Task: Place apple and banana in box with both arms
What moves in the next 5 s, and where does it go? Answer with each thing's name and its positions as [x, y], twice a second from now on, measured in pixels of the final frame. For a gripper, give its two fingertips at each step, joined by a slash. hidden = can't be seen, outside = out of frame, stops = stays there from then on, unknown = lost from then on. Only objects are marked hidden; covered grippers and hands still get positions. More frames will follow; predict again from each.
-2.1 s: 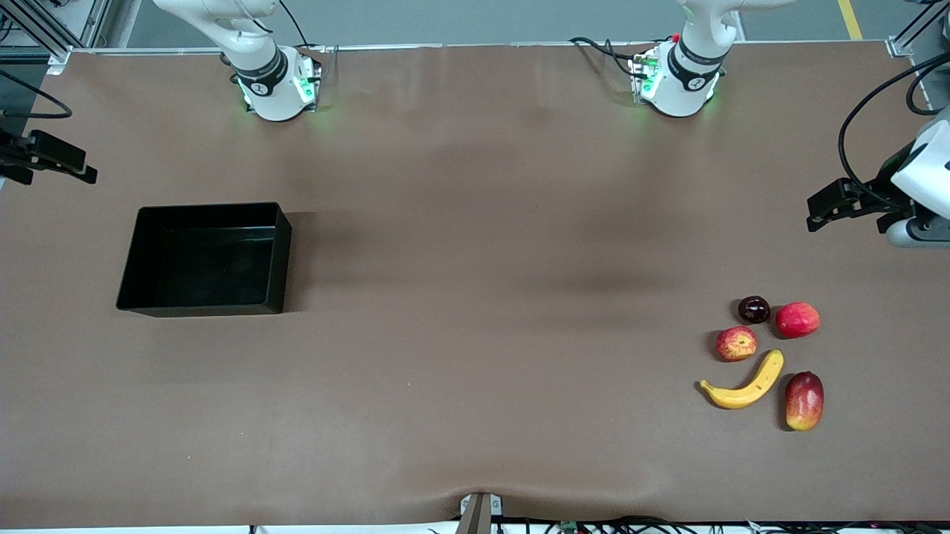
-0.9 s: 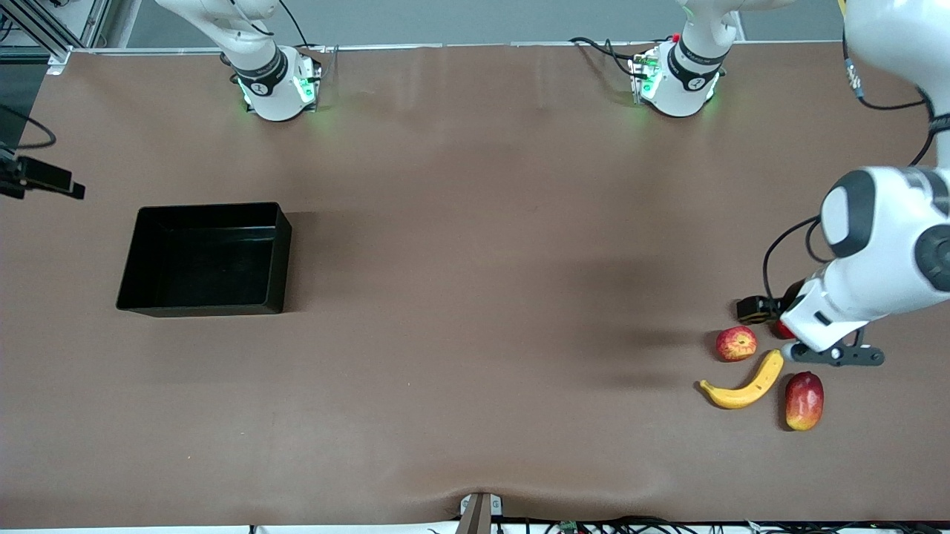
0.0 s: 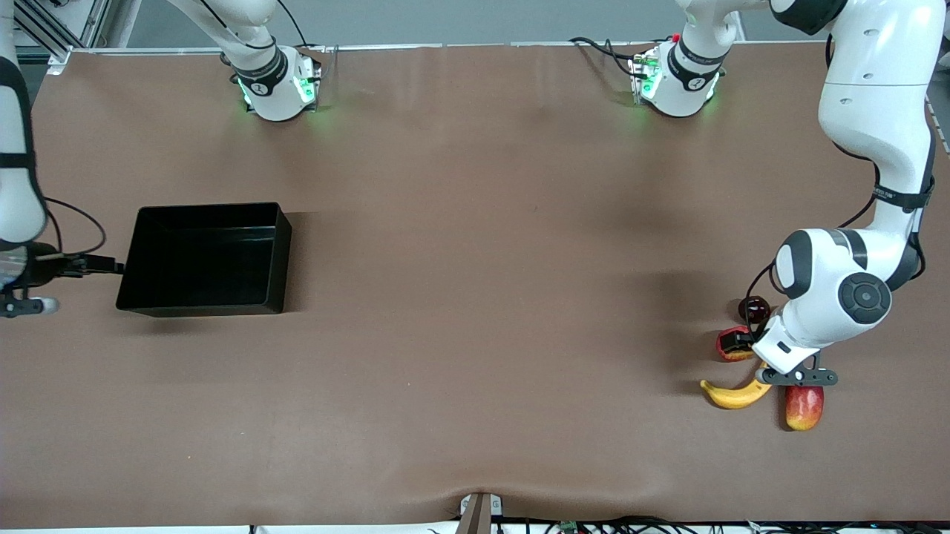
black box: [206, 260] [206, 260] [208, 248] [210, 234] [285, 241] [388, 255] [461, 266] [502, 273] stops
red-yellow apple: [736, 344] [736, 344] [736, 335] [735, 325] [738, 301] [726, 284] [692, 271] [645, 260] [594, 250] hidden hidden
robot's left gripper: [727, 350]/[769, 351] [722, 345]/[756, 346] [723, 348]/[755, 351] [718, 323]/[754, 328] [725, 299]/[764, 302] [707, 280]/[746, 278] [681, 274]/[719, 269] [630, 259]/[666, 253] [564, 254]/[597, 246] [534, 252]/[566, 245] [508, 260]/[538, 255]
robot's right gripper: [81, 273]/[120, 269] [128, 267]/[149, 265] [139, 263]/[141, 263] [136, 256]/[138, 255] [203, 260]/[205, 259] [322, 265]/[324, 264] [402, 277]/[404, 277] [427, 274]/[436, 274] [346, 285]/[388, 287] [213, 263]/[262, 270] [76, 227]/[132, 238]

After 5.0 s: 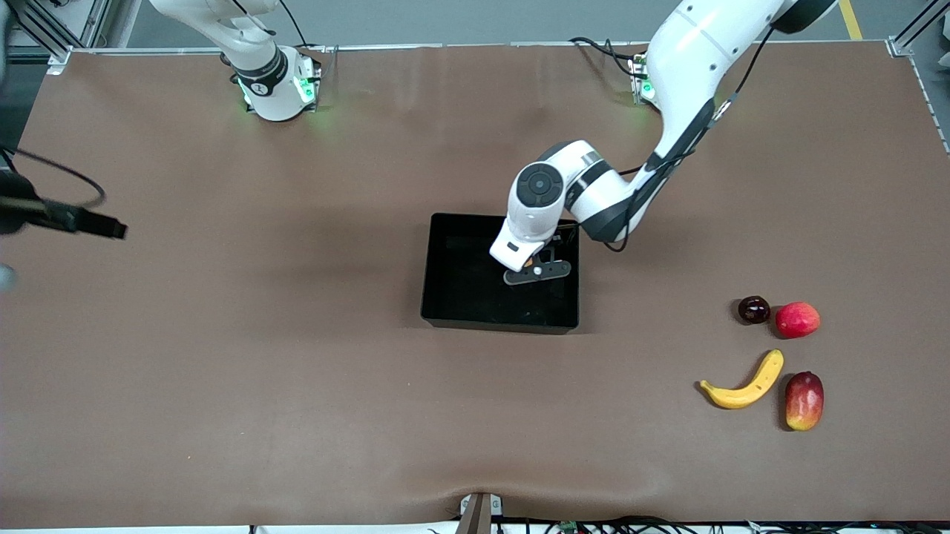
yellow banana: [748, 386] [748, 386] [748, 386] [748, 386] [748, 386] [748, 386] [741, 389] [727, 393] [668, 341] [575, 306] [486, 273]
robot's left gripper: [508, 260]/[537, 255] [508, 265]/[541, 260] [549, 287]/[595, 276] [667, 340]/[715, 344] [714, 369]/[755, 390] [732, 379]/[767, 407] [741, 390]/[757, 404] [722, 398]/[737, 409] [667, 347]/[685, 355] [543, 290]/[561, 291] [486, 269]/[502, 269]
robot's right gripper: [67, 220]/[125, 232] [17, 151]/[78, 165] [10, 149]/[72, 159] outside/[59, 173] outside/[55, 173] stops

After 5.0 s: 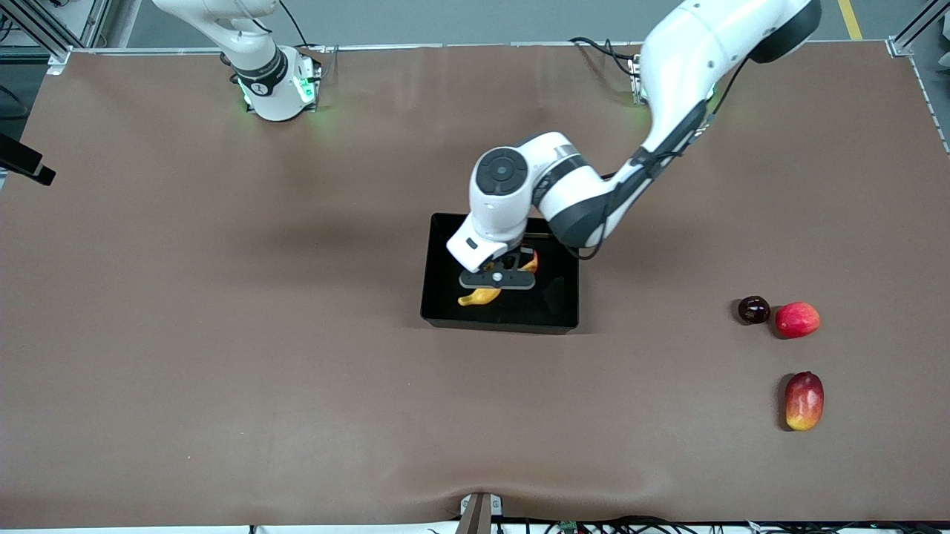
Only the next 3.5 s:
robot's left gripper: [486, 269]/[503, 270] [475, 273]/[490, 273] [471, 285]/[502, 284] [530, 300]/[579, 290] [635, 280]/[693, 268] [739, 234]/[805, 224] [810, 184]/[879, 182] [817, 168]/[885, 166]
robot's right gripper: outside/[50, 179] outside/[50, 181] outside/[26, 184] outside/[37, 195] outside/[37, 196] outside/[47, 208] outside/[54, 221] [7, 201]/[61, 214]

